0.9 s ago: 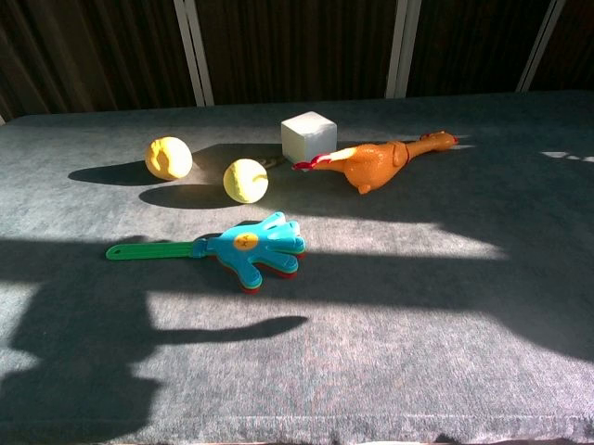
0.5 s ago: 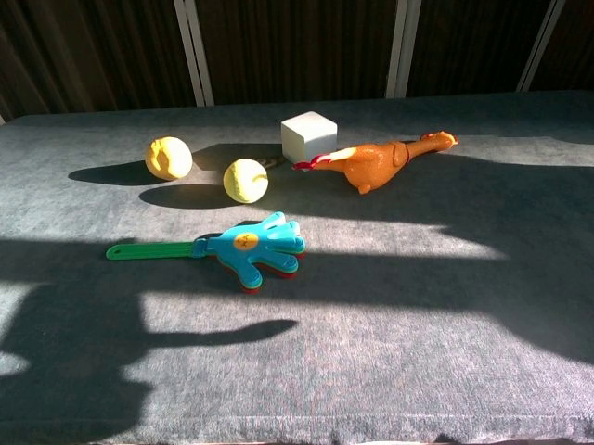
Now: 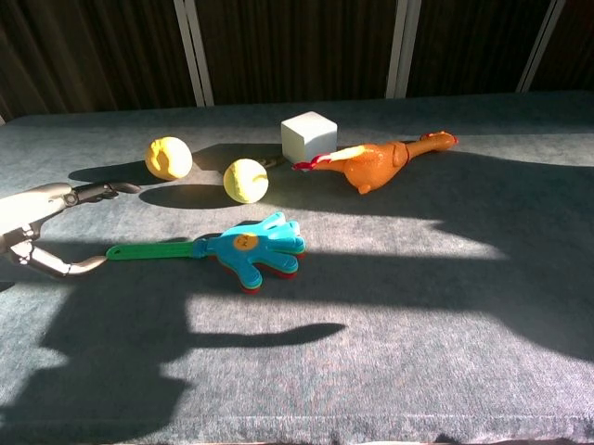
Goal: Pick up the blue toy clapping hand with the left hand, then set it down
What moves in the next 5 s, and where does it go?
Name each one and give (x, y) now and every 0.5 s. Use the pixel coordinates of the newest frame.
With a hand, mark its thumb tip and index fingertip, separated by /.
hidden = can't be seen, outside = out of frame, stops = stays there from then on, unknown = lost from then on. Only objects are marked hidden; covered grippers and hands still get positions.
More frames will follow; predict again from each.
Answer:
blue toy clapping hand with green handle: (232, 248) (232, 248) (232, 248) (231, 244) (228, 200) (180, 94) (163, 80) (115, 38) (156, 76) (199, 202) (200, 244)
five-fingered robot hand: (106, 259)/(141, 190) (172, 260)/(199, 217) (198, 262)/(217, 232) (203, 252)/(216, 229) (200, 212)/(207, 190) (158, 133)/(148, 115) (142, 123)/(139, 100) (112, 69)/(108, 55) (133, 115)/(132, 99) (168, 219)/(176, 198) (169, 252)/(192, 202)

